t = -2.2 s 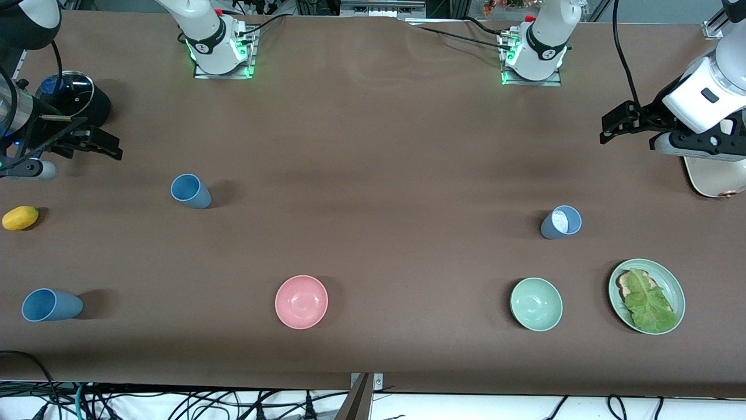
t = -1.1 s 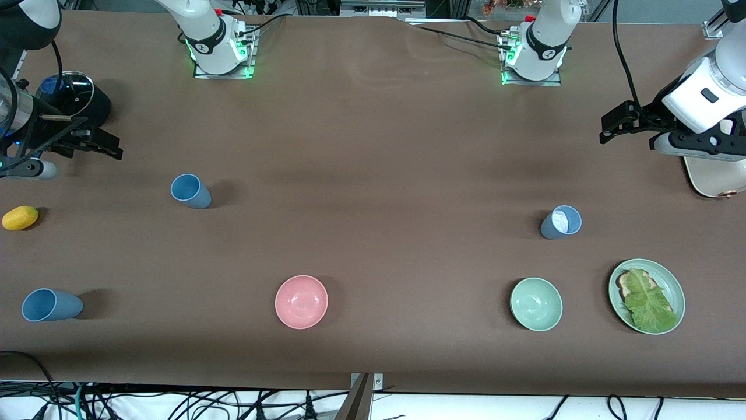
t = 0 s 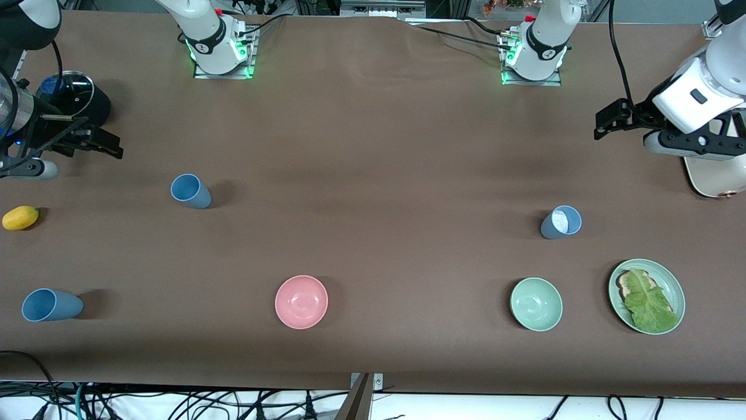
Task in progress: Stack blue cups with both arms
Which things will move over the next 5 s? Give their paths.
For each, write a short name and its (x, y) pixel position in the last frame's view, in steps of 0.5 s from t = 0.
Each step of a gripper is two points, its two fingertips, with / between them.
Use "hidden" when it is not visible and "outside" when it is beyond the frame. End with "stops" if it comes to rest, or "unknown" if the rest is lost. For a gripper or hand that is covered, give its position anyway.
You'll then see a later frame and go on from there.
blue cup: (191, 191) (191, 191) (191, 191) (191, 191) (191, 191) (191, 191) (191, 191) (190, 190) (188, 189) (219, 190) (278, 191)
pale blue cup: (561, 223) (561, 223) (561, 223) (561, 223) (558, 222) (556, 222) (509, 222) (430, 211) (403, 207) stops
robot's left gripper: (597, 135)/(642, 141) (585, 136)/(628, 142) (573, 174)/(612, 179) (566, 209)/(601, 214) (556, 217)/(584, 221) (567, 222)/(571, 223) (523, 224)/(525, 224) (433, 205)/(434, 206) (408, 206)/(419, 207) (447, 186)/(483, 189) (556, 161)/(598, 168)
robot's right gripper: (75, 153)/(119, 155) (75, 153)/(119, 155) (80, 154)/(124, 155) (103, 172)/(141, 172) (128, 183)/(163, 183) (149, 186)/(181, 186) (152, 185)/(184, 185) (162, 186)/(181, 186) (171, 187)/(174, 187) (193, 187)/(195, 188) (289, 174)/(291, 175)

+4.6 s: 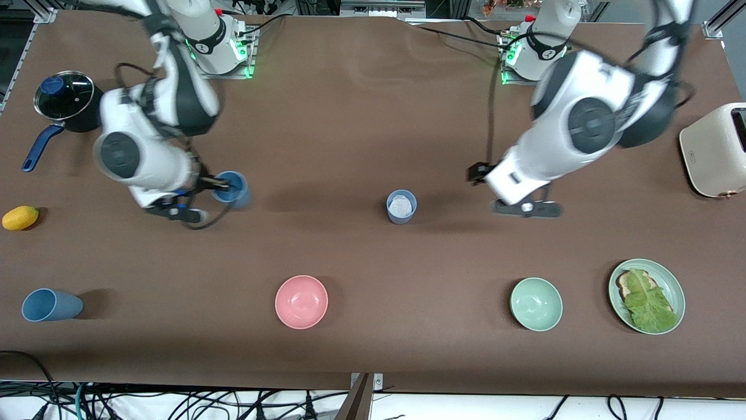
blue cup: (232, 190) (296, 192) (361, 194) (398, 196) (401, 195) stops
robot's left gripper: (476, 180)/(514, 184) (584, 155)/(628, 162) (592, 132)/(637, 137) (595, 141)/(639, 145) stops
robot's right gripper: (217, 185)/(219, 186) (310, 174)/(312, 175) (371, 178)/(372, 180) (389, 185)/(390, 187) (391, 185)/(392, 186) (391, 183)/(394, 186) (377, 180)/(397, 198) (330, 170)/(359, 190) (255, 174)/(291, 187) (208, 180)/(245, 191) (124, 171)/(165, 173)

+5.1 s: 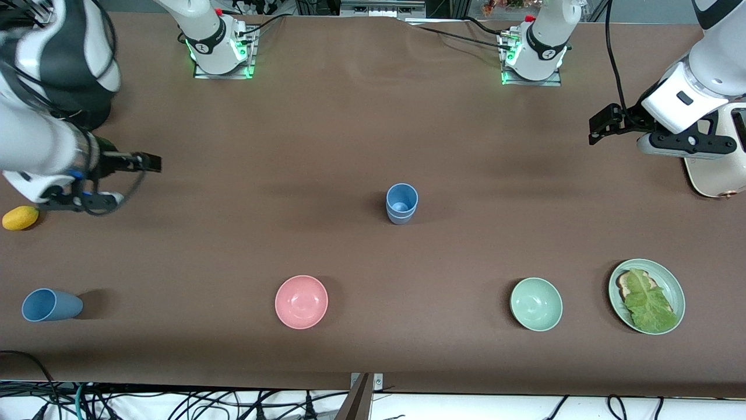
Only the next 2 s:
robot's right gripper: (115, 168)/(157, 168) (67, 142)/(113, 140) (74, 129)/(120, 132) (77, 133)/(123, 136) (80, 134)/(125, 137)

